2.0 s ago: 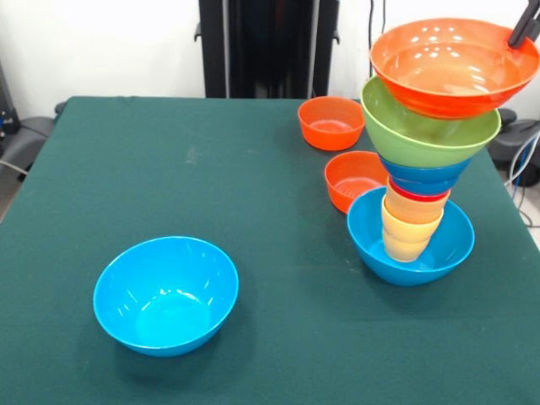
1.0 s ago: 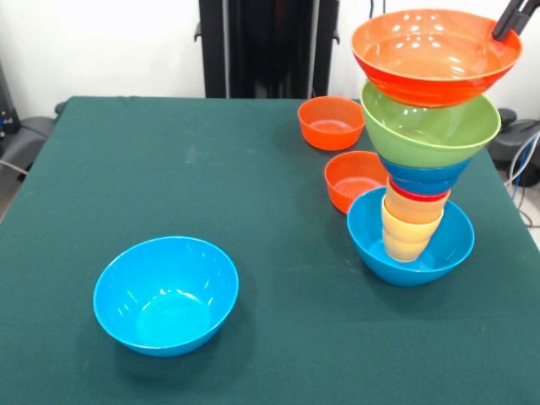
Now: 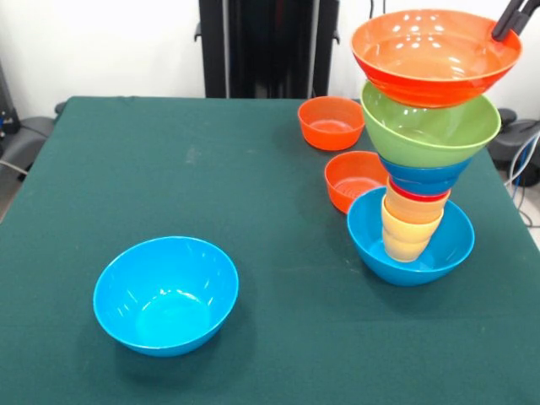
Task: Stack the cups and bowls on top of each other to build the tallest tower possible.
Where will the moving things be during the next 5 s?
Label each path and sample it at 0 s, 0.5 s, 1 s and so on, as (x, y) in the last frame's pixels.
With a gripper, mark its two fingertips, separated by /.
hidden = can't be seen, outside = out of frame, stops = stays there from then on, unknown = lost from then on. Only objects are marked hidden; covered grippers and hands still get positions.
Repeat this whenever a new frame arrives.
large orange bowl: (437, 57) (431, 64) (429, 68) (430, 68) (430, 68) (430, 68) (430, 68) (438, 68) (440, 69) (439, 76) (435, 86)
gripper: (510, 43)/(510, 43) (501, 52)/(501, 52) (498, 55)/(498, 55) (499, 55)/(499, 55) (499, 56)/(499, 56) (499, 56)/(499, 56) (499, 55)/(499, 55) (509, 54)/(509, 54) (513, 54)/(513, 54) (512, 59)/(512, 59) (506, 72)/(506, 72)

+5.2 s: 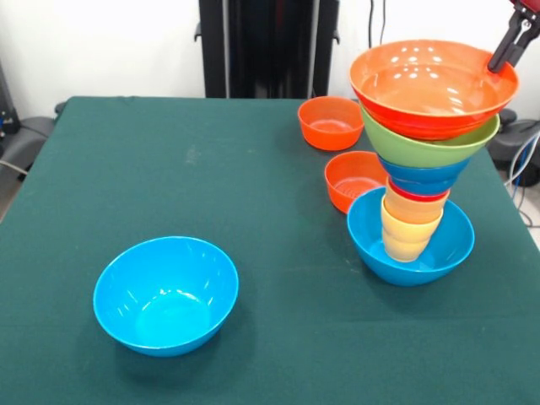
gripper: (504, 75)/(504, 75) (500, 74)/(500, 74) (507, 77)/(492, 68) (509, 79)/(487, 66) (507, 78)/(485, 64) outside/(515, 29) outside outside outside outside outside

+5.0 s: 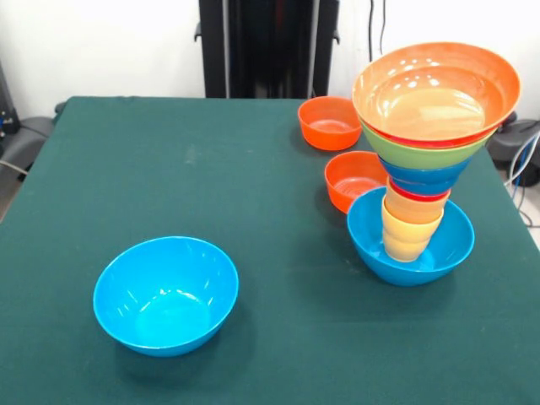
gripper: outside outside outside (256, 30)/(216, 33) (255, 65)/(218, 70) (249, 98)/(215, 105) (226, 145)/(189, 151) (210, 183)/(168, 190) (200, 206)/(156, 213) (217, 230)/(177, 239) (235, 244)/(199, 254)

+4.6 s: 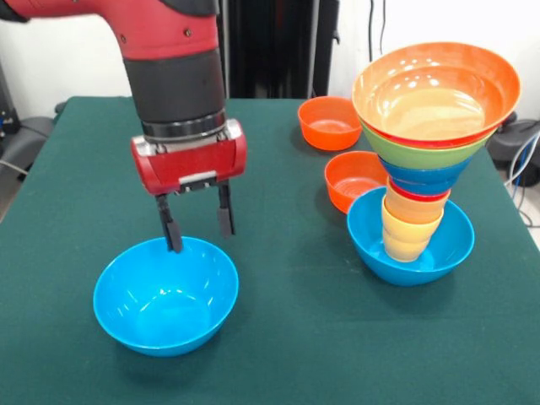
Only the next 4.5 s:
gripper: (223, 235)/(185, 245) (238, 246)/(203, 256) (222, 249)/(200, 256) (200, 257)/(200, 257) (197, 257)/(188, 259) (208, 251)/(172, 262) (214, 233)/(180, 243) (227, 223)/(195, 234) (234, 236)/(204, 247) (248, 249)/(219, 260)

